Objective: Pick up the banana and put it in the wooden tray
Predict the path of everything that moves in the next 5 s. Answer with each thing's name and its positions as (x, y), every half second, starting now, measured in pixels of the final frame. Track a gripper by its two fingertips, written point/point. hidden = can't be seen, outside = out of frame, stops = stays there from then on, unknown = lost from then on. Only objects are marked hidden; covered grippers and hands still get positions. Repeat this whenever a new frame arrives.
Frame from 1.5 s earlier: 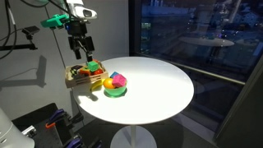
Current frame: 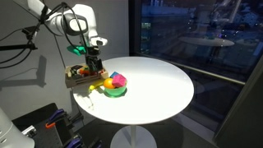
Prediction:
pink cube: (119, 81) (119, 81) (119, 81) (119, 81) (117, 81) (115, 81) (113, 81) (114, 82) (115, 82) (116, 83) (118, 84)
gripper: (99, 76)/(92, 72) (99, 76)/(92, 72) (98, 83)/(92, 78) (100, 85)/(94, 79) (101, 83)/(95, 78) (103, 84)/(96, 79) (103, 84)/(99, 81) (104, 82)/(102, 81) (104, 81)/(103, 80) (106, 82)/(100, 79) (107, 84)/(100, 80)

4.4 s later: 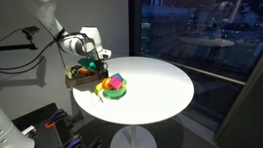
yellow banana: (102, 85) (103, 85) (103, 86) (103, 86) (103, 86) (105, 85) (106, 83) (109, 75) (105, 69) (100, 65) (95, 62)
green bowl: (115, 89) (117, 90) (118, 91) (118, 91) (117, 91) (117, 91) (119, 92) stops
pink cube: (115, 83) (118, 84) (120, 85) (120, 85) (118, 84) (117, 84) (120, 87) stops
blue cube: (117, 79) (118, 79) (119, 80) (119, 80) (118, 80) (119, 80) (121, 81) stops
gripper: (105, 82)/(101, 79) (107, 83)/(100, 80) (106, 86)/(99, 82) (106, 88)/(99, 84) (105, 88)/(100, 85) (105, 88)/(102, 86) (106, 84)/(103, 83) (107, 78)/(103, 76) (102, 71)/(99, 70) (98, 66)/(94, 65) (92, 64)/(89, 63)

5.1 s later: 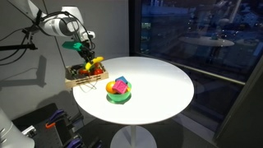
yellow banana: (94, 62) (93, 64) (93, 65) (93, 66) (93, 67) (93, 69) stops
gripper: (92, 64)/(88, 63) (90, 66)/(86, 65) (90, 68)/(86, 67) (90, 69)/(86, 68) (91, 69)/(87, 68) (92, 69)/(86, 68) (95, 67)/(86, 65) (98, 65)/(90, 62) (102, 64)/(95, 60) (103, 66)/(98, 62) (99, 68)/(95, 64)

